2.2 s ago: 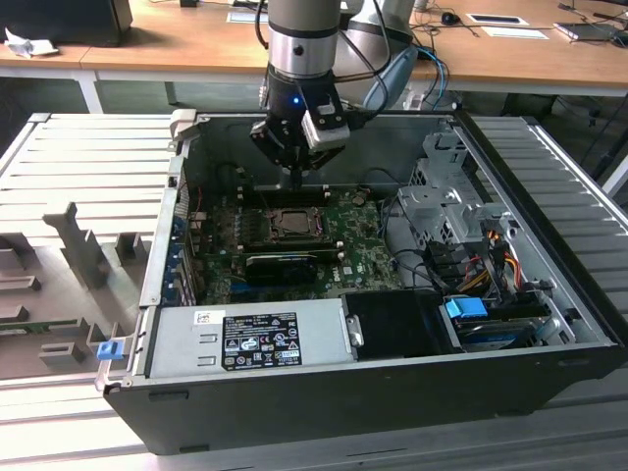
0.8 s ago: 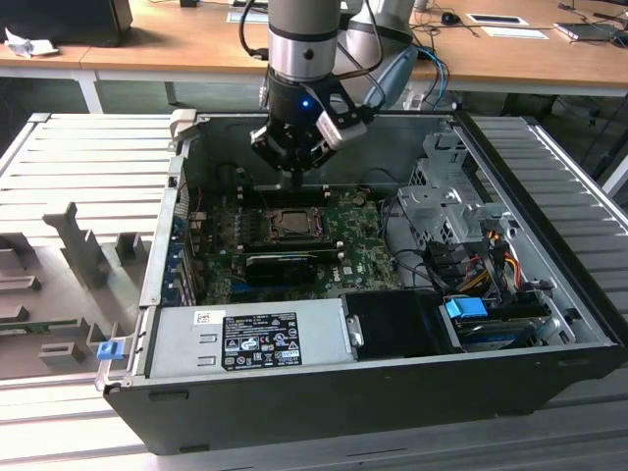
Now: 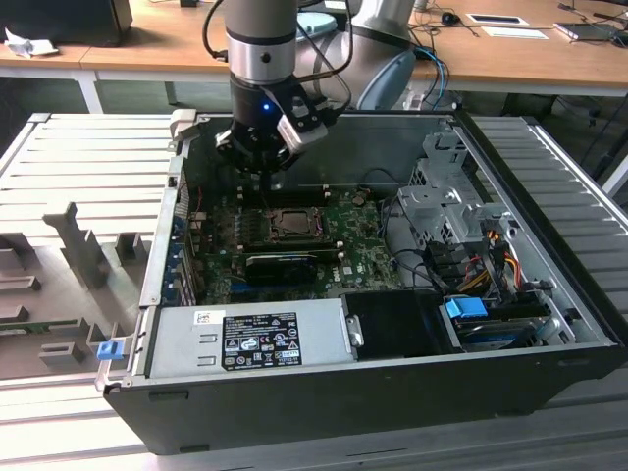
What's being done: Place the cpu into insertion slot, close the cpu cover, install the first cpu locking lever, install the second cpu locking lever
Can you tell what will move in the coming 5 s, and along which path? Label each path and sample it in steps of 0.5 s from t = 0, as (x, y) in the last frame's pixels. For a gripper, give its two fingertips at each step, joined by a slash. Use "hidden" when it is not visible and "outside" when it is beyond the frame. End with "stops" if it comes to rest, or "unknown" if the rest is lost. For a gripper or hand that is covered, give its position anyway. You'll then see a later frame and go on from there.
first metal CPU locking lever: (261, 194) (261, 194) (261, 194) (261, 194) (262, 193) (267, 193) (275, 193) (287, 199) stops
gripper: (266, 196)/(266, 196) (252, 197)/(252, 197) (247, 196)/(246, 196) (246, 190)/(246, 190) (250, 189)/(249, 189) (261, 189)/(261, 189) (274, 189)/(274, 189) (286, 188)/(286, 188) (286, 189)/(286, 189) (289, 193)/(288, 193) (291, 196)/(291, 196)

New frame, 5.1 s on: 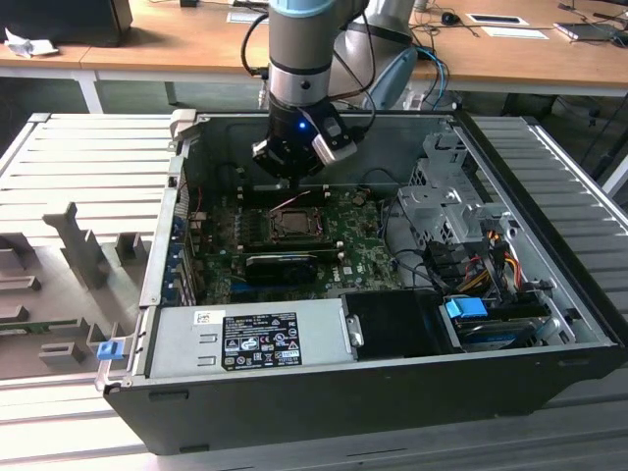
gripper: (293, 197)/(293, 197) (296, 200)/(295, 200) (300, 202)/(299, 202) (301, 204)/(301, 204) (303, 206)/(302, 206) stops

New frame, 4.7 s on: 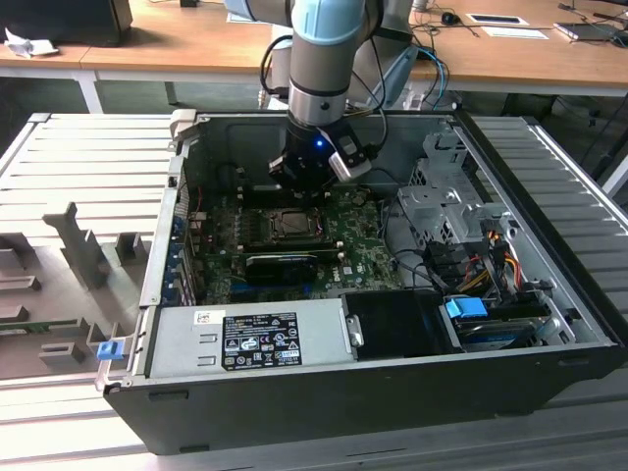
gripper: (305, 211)/(305, 211) (305, 204)/(305, 204) (306, 203)/(305, 203) (306, 204)/(306, 204) (306, 205)/(306, 205) (307, 209)/(306, 209) (307, 212)/(307, 212) (308, 203)/(308, 203) (311, 225)/(310, 225) (304, 233)/(303, 233) (292, 236)/(291, 236)

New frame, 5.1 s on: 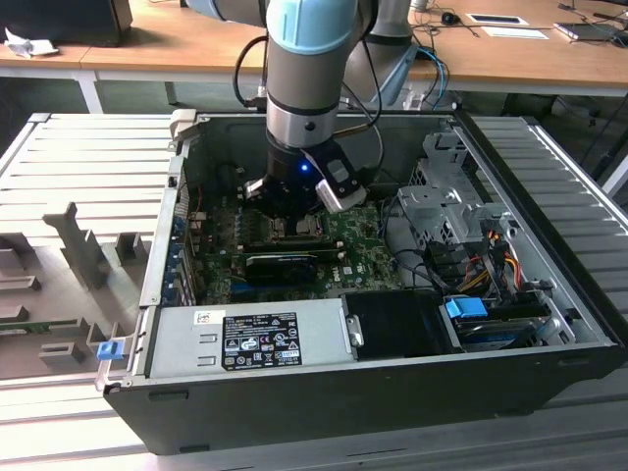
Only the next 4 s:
gripper: (291, 236)/(291, 236) (287, 238)/(286, 238) (281, 242)/(281, 242) (280, 246)/(280, 246) (277, 246)/(277, 246) (275, 246)/(274, 247) stops

